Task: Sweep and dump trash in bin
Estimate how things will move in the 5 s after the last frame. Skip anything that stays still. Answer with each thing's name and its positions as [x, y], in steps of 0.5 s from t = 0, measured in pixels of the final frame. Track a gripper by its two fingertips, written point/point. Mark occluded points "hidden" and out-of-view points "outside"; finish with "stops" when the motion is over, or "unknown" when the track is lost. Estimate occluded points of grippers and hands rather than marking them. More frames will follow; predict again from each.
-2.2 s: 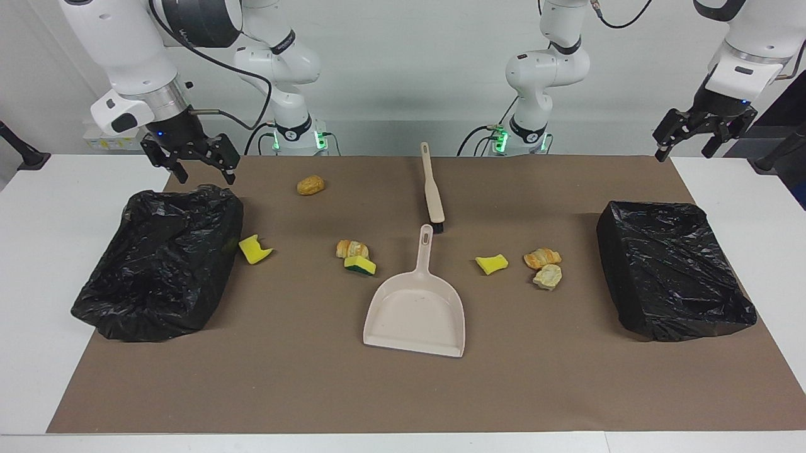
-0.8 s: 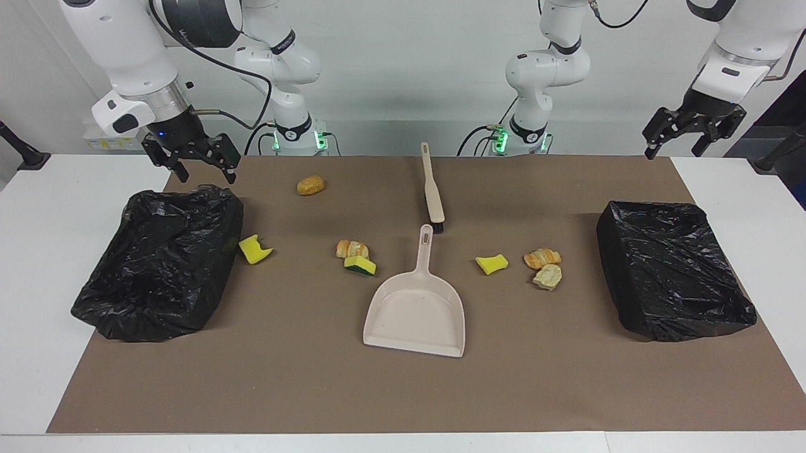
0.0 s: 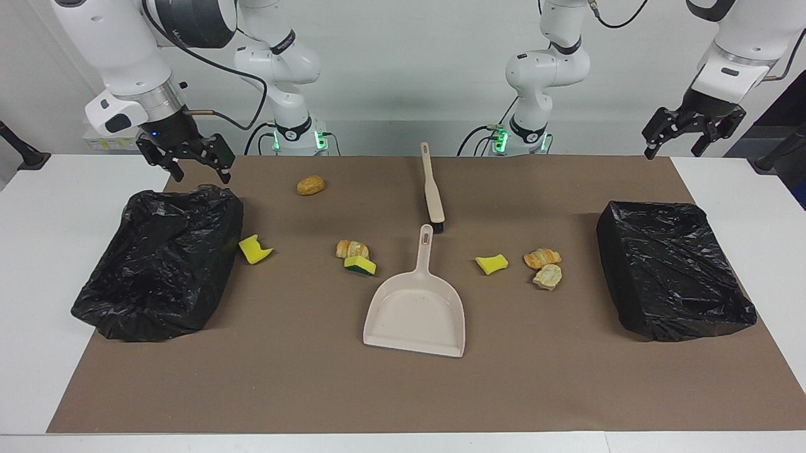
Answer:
beige dustpan: [416, 303] [416, 303] [416, 303] [416, 303] [416, 303] [416, 303] [416, 303] [413, 300] [407, 295] [402, 292] [403, 280]
beige hand brush: [433, 190] [433, 190] [433, 190] [433, 190] [433, 190] hidden hidden [510, 205] [567, 222] [585, 231] [567, 244]
robot's left gripper: [652, 155]/[695, 153] [620, 157]/[664, 155] [516, 136]/[556, 136] [439, 142]/[472, 141] [415, 162]/[444, 160] [420, 168]/[439, 166] [432, 165]/[440, 164] [490, 173]/[499, 170] [560, 201]/[569, 197] [567, 212]/[575, 209] [540, 218]/[549, 215]
robot's right gripper: [185, 176]/[228, 178] [236, 191]/[279, 190] [307, 233]/[347, 233] [361, 247]/[399, 250] [403, 257]/[438, 260] [407, 264]/[434, 267] [413, 263]/[432, 265] [418, 262]/[430, 262] [386, 249]/[399, 248] [369, 253]/[380, 247] [368, 254]/[375, 245]

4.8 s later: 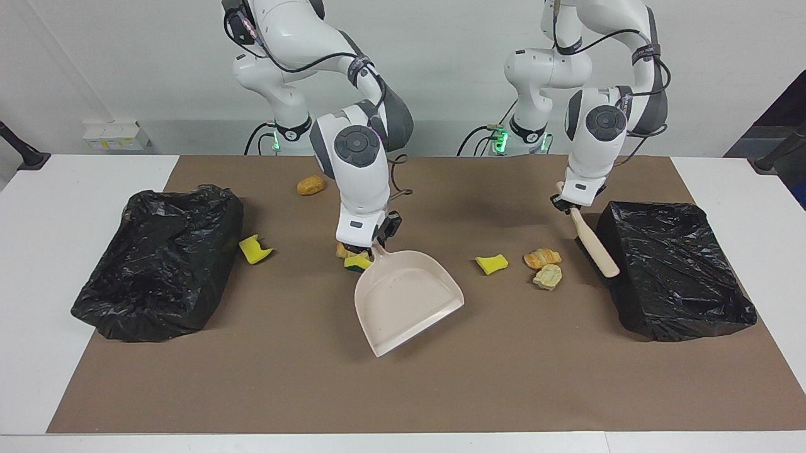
beige dustpan: [403, 291] [403, 266] [402, 261] [402, 259] [402, 259] [402, 259] [402, 259] [402, 259] [402, 259] [397, 261] [375, 275]
beige hand brush: [591, 238] [536, 253] [510, 248] [467, 233] [435, 222] [439, 219] [453, 204] [446, 187] [435, 177] [424, 171] [412, 170]
yellow sponge piece: [491, 264] [490, 264] [476, 264] [438, 254] [404, 246] [398, 247] [398, 247] [398, 247] [398, 247] [394, 248] [378, 260]
golden croissant: [542, 258] [516, 257] [490, 251] [451, 240] [421, 234] [416, 234] [415, 231] [414, 230] [414, 230] [411, 231] [398, 241]
pale-bottomed croissant: [547, 277] [527, 282] [501, 281] [454, 274] [421, 268] [421, 267] [421, 267] [421, 267] [421, 267] [417, 268] [400, 285]
robot's left gripper: [557, 215]/[565, 212] [517, 223]/[526, 221] [494, 218]/[503, 217] [449, 202]/[458, 202] [418, 190]/[426, 190] [439, 196]/[448, 195] [446, 180]/[454, 178] [429, 159]/[437, 157] [414, 149]/[422, 148] [403, 146]/[411, 145] [397, 150]/[407, 149]
robot's right gripper: [368, 254]/[377, 246] [360, 257]/[363, 246] [364, 259]/[364, 249] [364, 259]/[364, 249] [363, 259]/[363, 249] [362, 259]/[362, 249] [362, 259]/[362, 249] [362, 259]/[362, 249] [362, 259]/[362, 249] [351, 267]/[352, 256] [327, 278]/[330, 267]

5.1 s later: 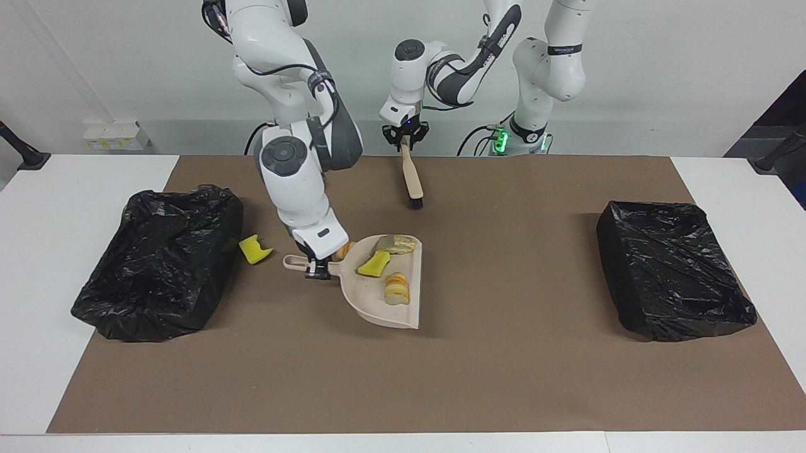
beige dustpan: [370, 278] [349, 276] [255, 278] [195, 269] [117, 225] [101, 218] [84, 207] [58, 186] [66, 186] [126, 202] [192, 216]
yellow sponge piece: [374, 263] [353, 261] [262, 262] [204, 251] [130, 211] [136, 213] [145, 220] [149, 231] [150, 234] hidden hidden
golden croissant: [395, 244] [376, 240] [290, 243] [235, 234] [165, 198] [171, 202] [173, 208] [158, 213] [155, 214] hidden hidden
pale-bottomed croissant: [397, 289] [376, 286] [277, 289] [216, 280] [143, 240] [145, 247] [148, 253] stops
robot's left gripper: [395, 150]/[409, 149] [409, 168]/[440, 164] [490, 194]/[530, 194] [578, 193]/[626, 193] [620, 165]/[671, 167] [624, 169]/[675, 173] [619, 166]/[670, 171] stops
robot's right gripper: [322, 277]/[325, 266] [261, 275]/[265, 263] [180, 268]/[187, 256] [107, 239]/[116, 228] [52, 200]/[61, 189] [40, 190]/[49, 180] [12, 165]/[21, 155] outside outside/[8, 129] [67, 171]/[75, 160] [137, 191]/[145, 182]

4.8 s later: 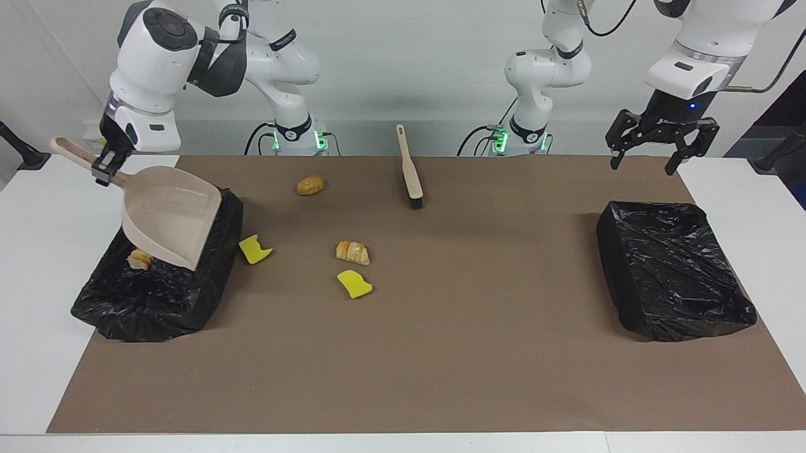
beige dustpan: [159, 210] [236, 224] [306, 248] [362, 265] [396, 281] [422, 294] stops
robot's left gripper: [618, 166]/[668, 171] [617, 166]/[668, 171] [617, 166]/[668, 171] [617, 166]/[668, 171] [617, 166]/[668, 171] [617, 166]/[668, 171] [617, 166]/[668, 171] [617, 165]/[668, 170] [579, 174]/[627, 180] [489, 202]/[531, 205] [431, 227]/[468, 228]
robot's right gripper: [107, 185]/[115, 175] [181, 200]/[189, 191] [256, 215]/[266, 207] [336, 224]/[348, 220] [402, 240]/[413, 239] [412, 258]/[432, 259] [399, 240]/[435, 241] [390, 211]/[426, 210] [385, 196]/[419, 195] [391, 172]/[422, 170] [391, 150]/[419, 146]

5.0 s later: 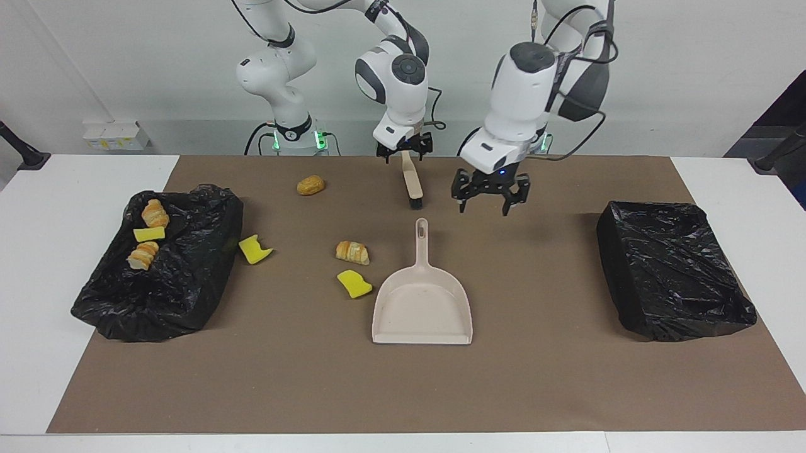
beige dustpan: [422, 294] [422, 294] [422, 294] [429, 296] [447, 295] [458, 297] [458, 288] [457, 278] [454, 266] [451, 256] [450, 252]
beige hand brush: [411, 170] [411, 170] [411, 170] [411, 170] [412, 171] [380, 185] [331, 197] [304, 187] [303, 172] [306, 183] [314, 203]
brown bread roll: [310, 185] [310, 185] [310, 185] [310, 185] [310, 185] [310, 185] [310, 185] [310, 185] [310, 186] [316, 197] [329, 210]
robot's left gripper: [431, 227]/[467, 228] [410, 242]/[445, 242] [416, 246]/[433, 246] [422, 246]/[434, 246] [455, 240]/[467, 241] [484, 243]/[495, 248] [506, 245]/[514, 254] [502, 243]/[508, 252] [503, 241]/[508, 250] [500, 237]/[503, 246] [499, 234]/[502, 244]
robot's right gripper: [391, 150]/[419, 146] [392, 146]/[413, 144] [395, 146]/[409, 144] [399, 146]/[406, 145] [401, 143]/[409, 143] [378, 153]/[387, 154] [323, 176]/[331, 179] [324, 144]/[332, 149] [322, 133]/[328, 137] [324, 151]/[331, 155] [333, 174]/[340, 178]

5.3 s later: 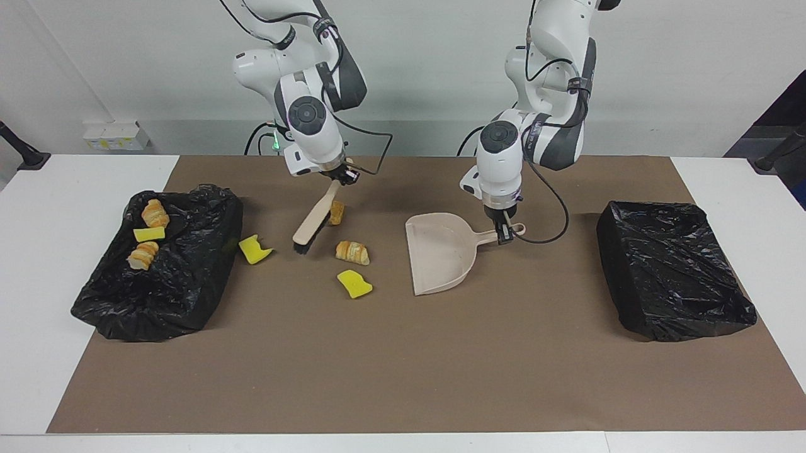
beige hand brush: [317, 214] [315, 198] [335, 205] [358, 228] [356, 245] [329, 241] [296, 228] [321, 241] [353, 246] [397, 236] [412, 230]
brown bread roll: [336, 213] [334, 213] [331, 214] [321, 235] [315, 254] [317, 254] [318, 255] [339, 261] [376, 268] [422, 265] [436, 259]
striped croissant: [353, 253] [353, 253] [353, 253] [363, 261] [372, 267] [371, 267] [371, 267] [373, 267] [402, 268] [443, 266] [456, 262]
yellow-green sponge piece: [355, 283] [355, 283] [355, 283] [356, 290] [358, 296] [358, 296] [358, 296] [358, 296] [367, 299] [384, 303] [384, 303]
robot's right gripper: [337, 177]/[345, 181] [343, 157]/[351, 161] [364, 169]/[370, 173] [380, 200]/[387, 203] [374, 211]/[382, 215] [339, 204]/[348, 207] [309, 189]/[317, 192] [329, 208]/[338, 210] [362, 217]/[370, 216] [395, 203]/[403, 201] [374, 199]/[382, 197]

